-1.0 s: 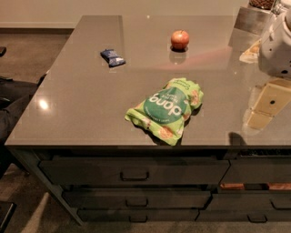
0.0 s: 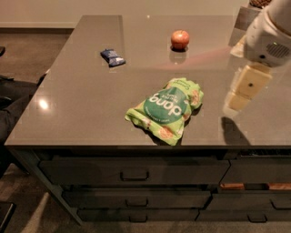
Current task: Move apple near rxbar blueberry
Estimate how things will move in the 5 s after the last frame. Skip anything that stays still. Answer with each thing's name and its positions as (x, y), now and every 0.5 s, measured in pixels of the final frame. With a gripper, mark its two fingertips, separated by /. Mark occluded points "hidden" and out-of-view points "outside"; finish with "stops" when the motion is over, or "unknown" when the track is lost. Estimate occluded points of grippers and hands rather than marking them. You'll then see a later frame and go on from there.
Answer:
robot gripper: (229, 113)/(232, 52) (214, 93)/(229, 43) (205, 77)/(237, 35) (201, 70)/(239, 34) (197, 63)/(240, 33) (193, 57)/(239, 32) (187, 54)/(233, 29) (175, 46)/(220, 24) (169, 40)/(210, 21) (167, 38)/(207, 23) (165, 40)/(204, 26)

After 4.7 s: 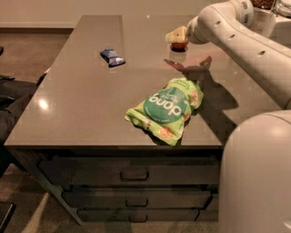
red apple: (180, 40) (180, 40) (180, 40) (180, 40) (179, 39) (176, 39) (168, 39) (154, 41) (147, 42) (143, 44) (134, 46)
robot gripper: (167, 38)/(207, 24) (164, 41)/(203, 27) (161, 42)/(198, 27) (159, 39)/(196, 26) (161, 37)/(190, 27) (164, 36)/(182, 29) (158, 36)/(171, 31) (143, 39)/(154, 33) (136, 42)/(145, 34) (132, 43)/(141, 35) (123, 46)/(132, 38)

